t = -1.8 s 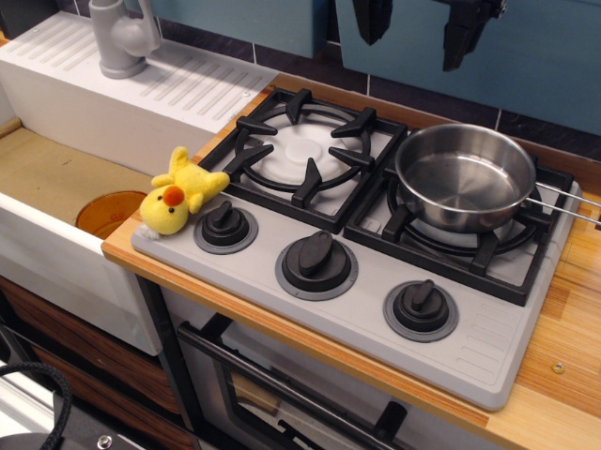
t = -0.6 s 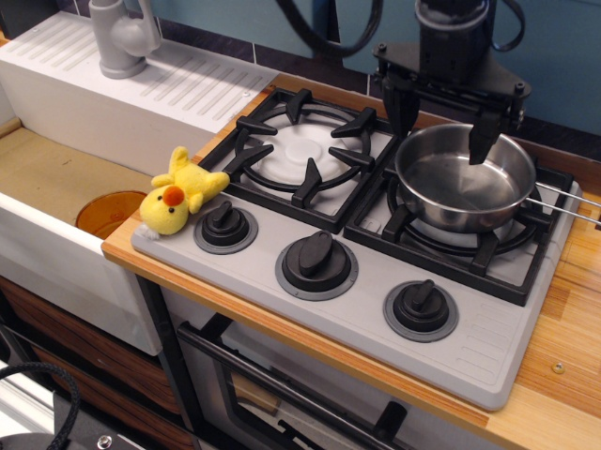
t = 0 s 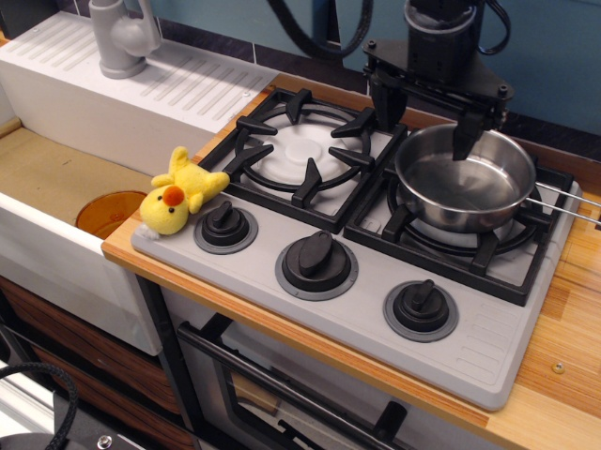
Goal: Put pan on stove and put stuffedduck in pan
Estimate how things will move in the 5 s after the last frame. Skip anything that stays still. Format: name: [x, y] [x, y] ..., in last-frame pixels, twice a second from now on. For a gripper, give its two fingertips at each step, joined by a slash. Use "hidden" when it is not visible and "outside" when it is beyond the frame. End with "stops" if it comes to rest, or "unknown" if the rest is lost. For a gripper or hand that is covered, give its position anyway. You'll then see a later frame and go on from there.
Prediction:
steel pan with wire handle: [469, 178] [469, 178] [469, 178] [472, 181] [487, 193] [471, 156] [434, 105] [379, 67] [345, 81] [317, 91] [305, 96]
black robot gripper: [387, 131]/[459, 159] [382, 148]/[450, 177] [386, 163]/[438, 185] [392, 172]/[418, 183] [405, 184]/[424, 192] [392, 139]/[411, 146] [359, 82]/[377, 90] [309, 45]/[326, 53] [280, 60]/[295, 68] [255, 73]/[269, 81] [246, 75]/[261, 83]

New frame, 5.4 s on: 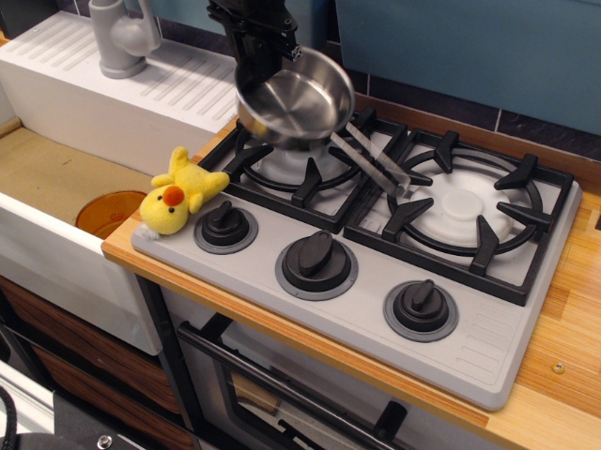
steel pan with wire handle: [298, 99] [285, 113] stops
yellow stuffed duck: [180, 193] [180, 193] [180, 193] [180, 193] [180, 193] [180, 193] [180, 193] [179, 192] [176, 190] [172, 176] [168, 154]
black robot gripper: [242, 76]/[257, 84] [232, 73]/[267, 91] [236, 56]/[277, 77] [240, 39]/[287, 64] [218, 48]/[272, 80] [179, 96]/[232, 134] [152, 157]/[197, 197] [157, 182]/[190, 218] [163, 191]/[189, 220] [162, 183]/[184, 207] [158, 162]/[178, 184]

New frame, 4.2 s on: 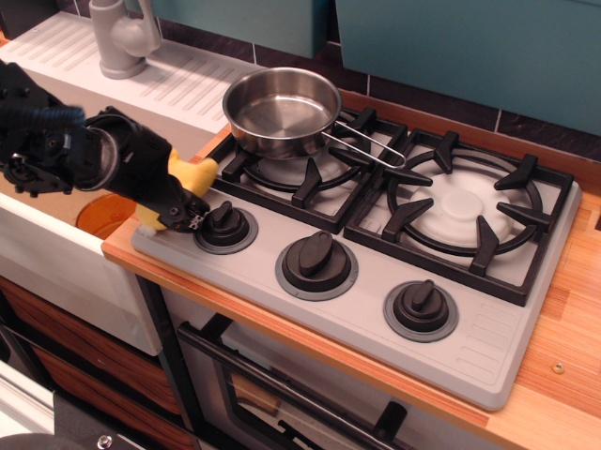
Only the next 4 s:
yellow stuffed duck: [175, 189] [171, 167] [167, 146] [177, 94] [221, 55] [261, 45] [281, 110] [282, 114] [283, 115]
black robot gripper: [165, 195]/[188, 220] [161, 175]/[182, 198] [156, 154]/[176, 175] [165, 107]/[184, 124] [207, 70]/[224, 85] [248, 61]/[266, 74] [232, 52]/[282, 80] [231, 54]/[284, 85] [236, 49]/[289, 81]

